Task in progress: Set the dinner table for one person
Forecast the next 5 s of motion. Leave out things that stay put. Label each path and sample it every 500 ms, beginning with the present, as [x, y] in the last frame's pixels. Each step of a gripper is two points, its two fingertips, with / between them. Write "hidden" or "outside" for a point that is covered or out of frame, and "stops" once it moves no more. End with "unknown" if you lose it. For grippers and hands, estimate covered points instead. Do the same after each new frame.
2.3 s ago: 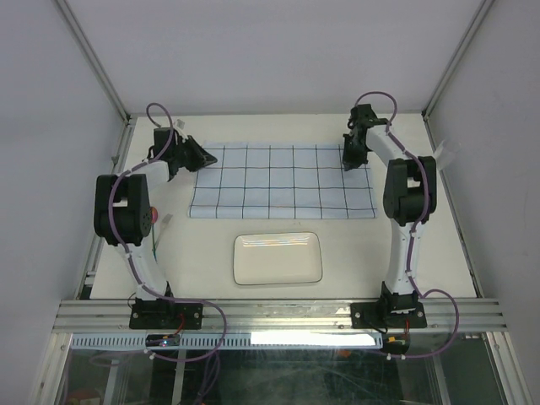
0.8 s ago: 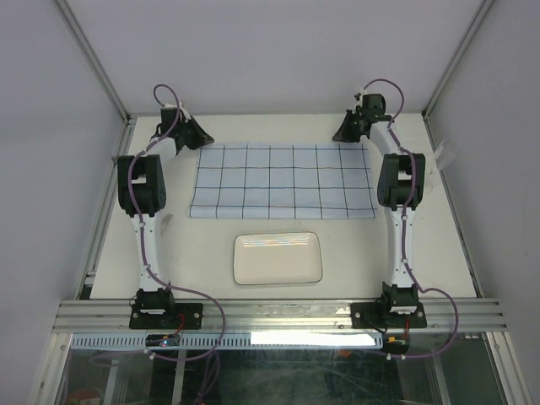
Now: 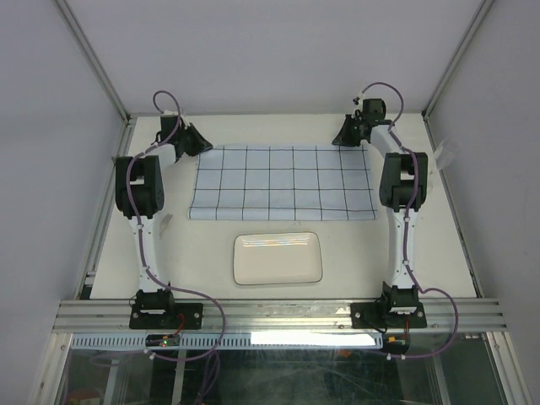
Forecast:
robot's left gripper: [211, 147]/[212, 146] [210, 149]/[211, 148] [209, 125]/[210, 124] [226, 131]/[227, 130] [255, 169]/[256, 168] [271, 197]/[271, 197] [276, 207]/[277, 206] [278, 212]/[279, 211] [276, 216]/[277, 216] [273, 221]/[273, 221] [274, 221]/[275, 220]
robot's right gripper: [334, 143]/[334, 143] [336, 144]/[336, 144] [338, 144]/[338, 144] [344, 125]/[344, 125] [309, 159]/[309, 159] [292, 205]/[292, 205] [282, 212]/[282, 212] [284, 222]/[284, 222] [283, 222]/[283, 222] [283, 222]/[283, 222] [277, 210]/[277, 210]

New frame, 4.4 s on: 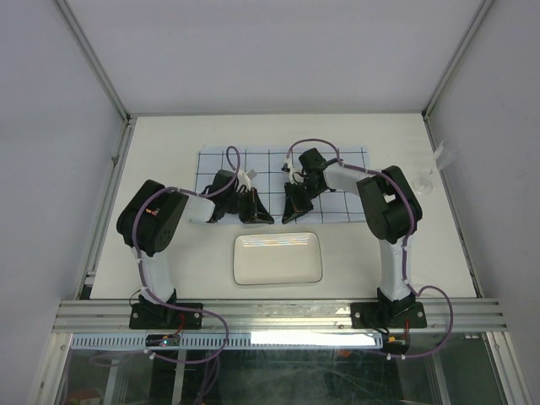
robot's left gripper: [273, 221]/[273, 221] [274, 221]/[274, 221] [274, 220]/[274, 219] [268, 219]/[269, 218] [256, 218]/[256, 217] [246, 218]/[247, 217] [238, 217]/[239, 217] [225, 215]/[226, 215] [216, 215]/[217, 215] [186, 207]/[187, 207] [193, 197]/[194, 196]
robot's right gripper: [283, 222]/[283, 222] [279, 213]/[279, 213] [275, 217]/[275, 217] [287, 219]/[287, 219] [308, 218]/[308, 218] [322, 218]/[322, 218] [334, 221]/[334, 221] [349, 222]/[349, 222] [357, 222]/[357, 222] [376, 211]/[376, 211] [376, 172]/[376, 172]

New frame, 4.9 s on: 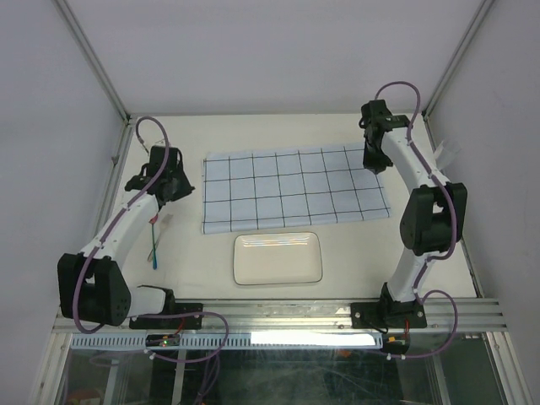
robot's left gripper: [187, 190]/[188, 190] [215, 213]/[216, 213] [222, 233]/[223, 233] [221, 239]/[222, 238] [220, 229]/[221, 229] [212, 227]/[213, 227] [200, 231]/[201, 231] [210, 225]/[211, 225] [215, 219]/[216, 218] [213, 198]/[214, 198] [222, 199]/[223, 198]
robot's right gripper: [378, 172]/[378, 172] [369, 174]/[369, 174] [359, 182]/[359, 182] [358, 182]/[358, 182] [358, 182]/[358, 182] [358, 183]/[358, 183] [359, 183]/[359, 183] [367, 197]/[367, 197] [370, 204]/[370, 204] stops

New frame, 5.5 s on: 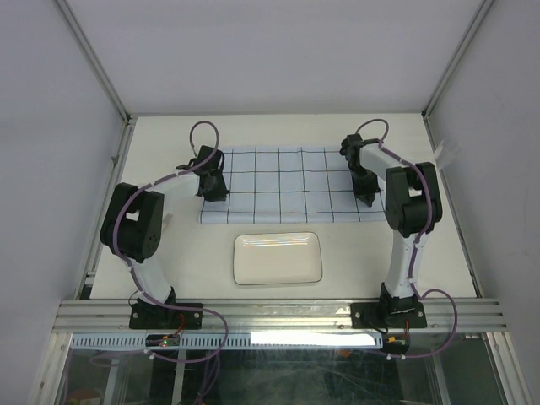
robot's left gripper: [223, 198]/[223, 198] [220, 194]/[220, 194] [222, 173]/[223, 173] [260, 190]/[260, 190] [280, 200]/[280, 200] [278, 215]/[278, 215] [269, 221]/[269, 221] [245, 220]/[246, 220] [239, 220]/[240, 220] [231, 220]/[232, 220] [222, 221]/[223, 221]
robot's right gripper: [372, 205]/[372, 205] [371, 207]/[371, 207] [362, 200]/[362, 200] [328, 193]/[328, 193] [295, 207]/[295, 207] [292, 218]/[292, 218] stops

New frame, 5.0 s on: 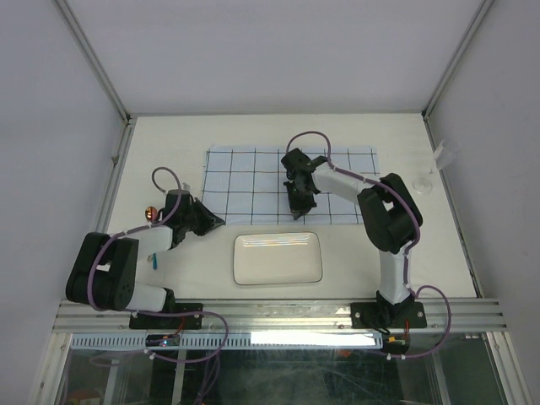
robot's left gripper: [221, 222]/[221, 221] [213, 224]/[213, 223] [201, 228]/[202, 227] [191, 182]/[192, 180] [200, 208]/[208, 202] [206, 230]/[218, 222] [211, 237]/[222, 228] [221, 251]/[233, 242] [225, 255]/[236, 246] [228, 256]/[239, 248] [230, 257]/[241, 249]
robot's right gripper: [296, 217]/[296, 217] [300, 216]/[300, 216] [303, 216]/[303, 216] [310, 180]/[310, 180] [317, 204]/[339, 201] [324, 228]/[346, 229] [320, 235]/[342, 239] [318, 247]/[339, 252] [314, 250]/[334, 256] [306, 251]/[324, 257] [299, 254]/[317, 259]

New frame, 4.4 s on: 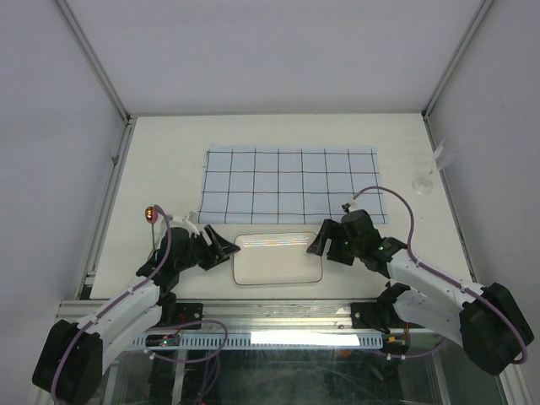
white rectangular plate: [278, 258] [278, 258] [278, 258] [277, 256] [276, 253] [273, 247] [270, 242] [272, 245] [276, 251] [277, 255] [277, 257]
robot's left gripper: [227, 256]/[238, 248] [229, 257]/[240, 248] [235, 257]/[246, 249] [239, 255]/[250, 247] [239, 252]/[250, 245] [238, 248]/[241, 246] [234, 240]/[235, 240] [238, 247]/[239, 247] [241, 250]/[242, 249] [240, 253]/[241, 253] [240, 255]/[242, 254]
robot's right gripper: [308, 251]/[326, 257] [300, 253]/[319, 259] [297, 255]/[315, 260] [293, 253]/[311, 258] [293, 251]/[311, 256] [304, 251]/[308, 252] [302, 243]/[303, 243] [309, 252]/[310, 253] [312, 257]/[313, 257] stops

